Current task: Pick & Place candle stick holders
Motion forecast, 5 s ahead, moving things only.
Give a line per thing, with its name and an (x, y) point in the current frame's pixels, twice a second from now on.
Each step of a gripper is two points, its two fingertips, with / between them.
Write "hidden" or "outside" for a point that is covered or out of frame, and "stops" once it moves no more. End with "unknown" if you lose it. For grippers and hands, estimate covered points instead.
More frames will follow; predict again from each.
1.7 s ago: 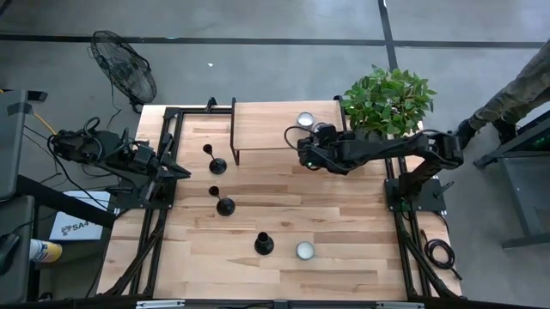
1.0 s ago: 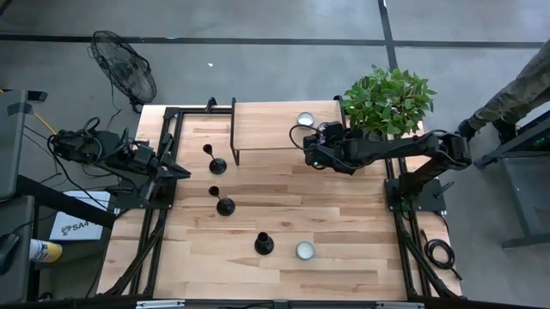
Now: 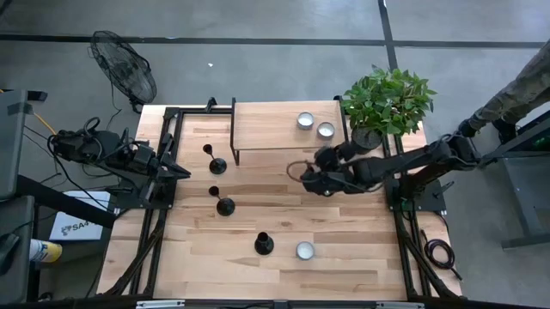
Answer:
robot's right gripper: (306, 161)/(321, 149) (307, 211)/(316, 194) (316, 245)/(324, 227) (319, 264)/(324, 245) (313, 268)/(316, 248) (310, 267)/(316, 244) (305, 264)/(312, 242) (301, 264)/(306, 241) (300, 266)/(304, 243) (300, 263)/(303, 243) (299, 261)/(302, 244)

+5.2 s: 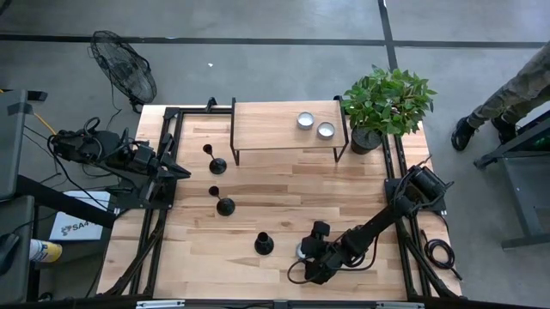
silver tealight candle: (305, 251) (302, 240) (298, 230) (293, 211) (286, 185) (279, 167) (271, 159) (266, 151) (269, 143) (276, 138) (284, 135)
robot's right gripper: (299, 261)/(302, 244) (297, 257)/(301, 241) (291, 242)/(298, 226) (280, 216)/(291, 203) (274, 183)/(289, 174) (276, 162)/(291, 155) (273, 154)/(289, 149) (253, 153)/(269, 146) (264, 141)/(280, 136) (276, 136)/(293, 133) (284, 134)/(301, 132)

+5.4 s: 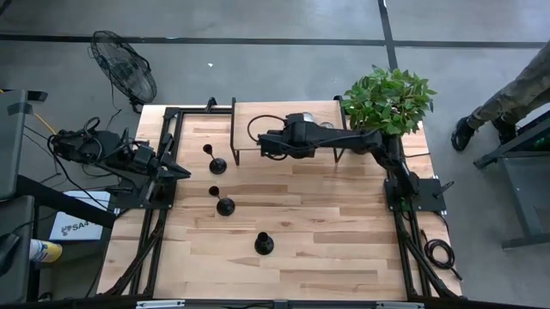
silver tealight candle: (291, 132) (299, 132) (301, 129) stops
robot's right gripper: (290, 134)/(307, 132) (290, 139)/(306, 138) (291, 134)/(307, 133) (294, 129)/(310, 128) (293, 129)/(310, 129) (292, 132)/(310, 130) (294, 131)/(312, 129) (291, 137)/(310, 135) (297, 154)/(311, 151) (314, 158)/(318, 158) (321, 150)/(321, 150)

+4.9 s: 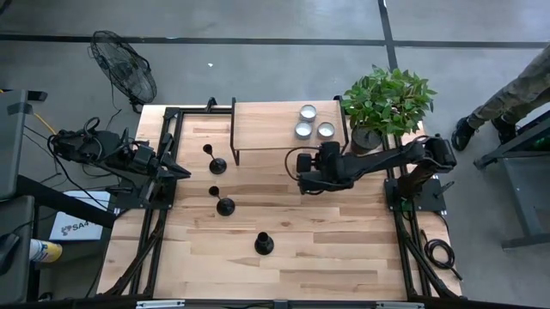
robot's right gripper: (321, 151)/(321, 151) (323, 142)/(324, 142) (327, 135)/(327, 135) (328, 133)/(328, 133) (319, 139)/(319, 139) (291, 142)/(291, 142) (276, 135)/(276, 135) (283, 135)/(283, 135) (289, 137)/(289, 137) (292, 138)/(292, 138) (297, 138)/(297, 138)

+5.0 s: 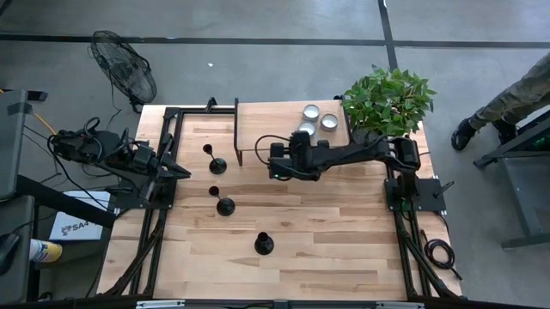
robot's right gripper: (297, 138)/(297, 138) (301, 140)/(301, 140) (306, 141)/(306, 141) (301, 143)/(301, 143) (292, 139)/(292, 139) (296, 134)/(296, 134) (302, 133)/(302, 133) (299, 138)/(299, 138) (299, 177)/(299, 177) (303, 200)/(303, 200) (295, 216)/(295, 216)

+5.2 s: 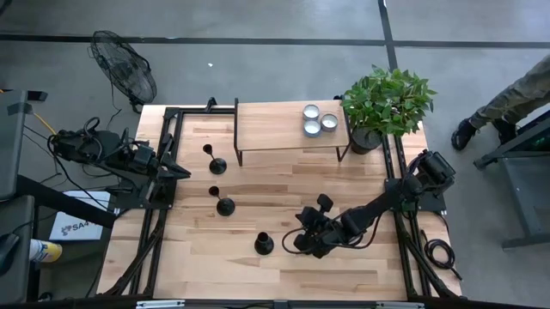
short black candlestick holder: (264, 244) (264, 244) (264, 244) (264, 244) (264, 244) (264, 244) (264, 244) (264, 244) (261, 242) (252, 228) (245, 209)
robot's right gripper: (296, 217)/(296, 217) (289, 211)/(289, 211) (279, 208)/(280, 203) (276, 232)/(275, 220) (269, 243)/(268, 231) (263, 249)/(261, 237) (262, 247)/(262, 241) (262, 245)/(261, 244) (261, 242)/(261, 242) (251, 233)/(251, 233) (243, 198)/(243, 198)

